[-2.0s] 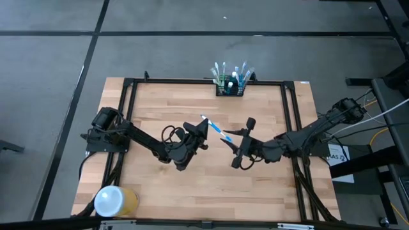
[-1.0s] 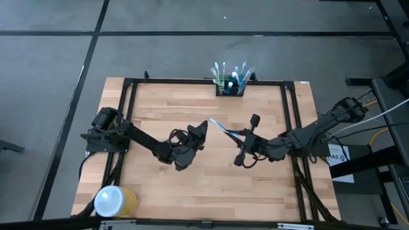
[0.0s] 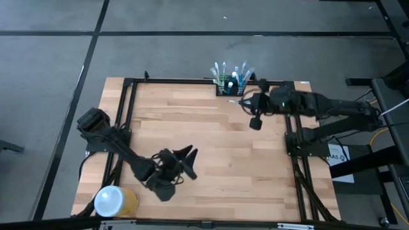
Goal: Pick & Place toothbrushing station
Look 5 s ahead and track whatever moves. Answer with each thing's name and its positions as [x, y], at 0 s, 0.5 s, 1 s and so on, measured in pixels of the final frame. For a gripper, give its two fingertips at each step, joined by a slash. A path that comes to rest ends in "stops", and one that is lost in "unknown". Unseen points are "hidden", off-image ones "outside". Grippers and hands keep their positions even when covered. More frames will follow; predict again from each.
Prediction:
blue and white toothbrush: [239, 103] [241, 87] [243, 70] [242, 75] [240, 77] stops
robot's left gripper: [193, 144]/[197, 147] [201, 137]/[202, 144] [195, 141]/[196, 148] [194, 147]/[195, 154] [194, 148]/[196, 154] [190, 150]/[192, 157] [190, 150]/[192, 156] [185, 140]/[187, 146] [179, 125]/[179, 130] [179, 112]/[180, 116] [173, 103]/[175, 107]
robot's right gripper: [239, 104]/[239, 103] [241, 96]/[241, 96] [243, 72]/[243, 71] [243, 74]/[243, 74] [241, 76]/[241, 76] [243, 83]/[243, 82] [244, 80]/[245, 72] [258, 74]/[260, 64] [281, 103]/[280, 92] [277, 115]/[278, 103] [270, 103]/[275, 93]

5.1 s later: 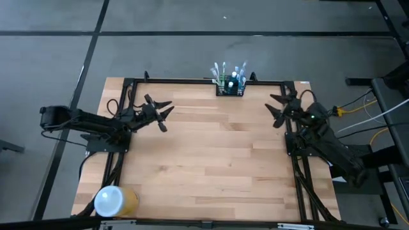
robot's left gripper: [172, 102]/[175, 106] [178, 107]/[180, 111] [178, 110]/[180, 114] [180, 114]/[180, 118] [179, 118]/[180, 121] [171, 107]/[173, 110] [167, 121]/[168, 125] [164, 129]/[163, 133] stops
robot's right gripper: [266, 104]/[271, 95] [260, 106]/[266, 98] [253, 120]/[257, 110] [252, 121]/[256, 112] [252, 121]/[256, 112] [252, 121]/[256, 112] [252, 121]/[256, 112] [252, 121]/[256, 112] [252, 121]/[256, 112] [252, 121]/[256, 112] [256, 132]/[257, 120]

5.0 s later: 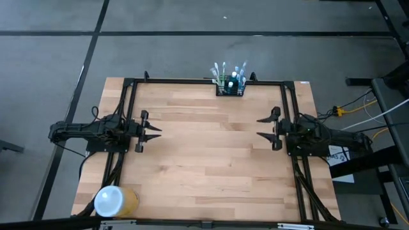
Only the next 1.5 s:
robot's right gripper: [256, 132]/[257, 120] [258, 140]/[256, 128] stops

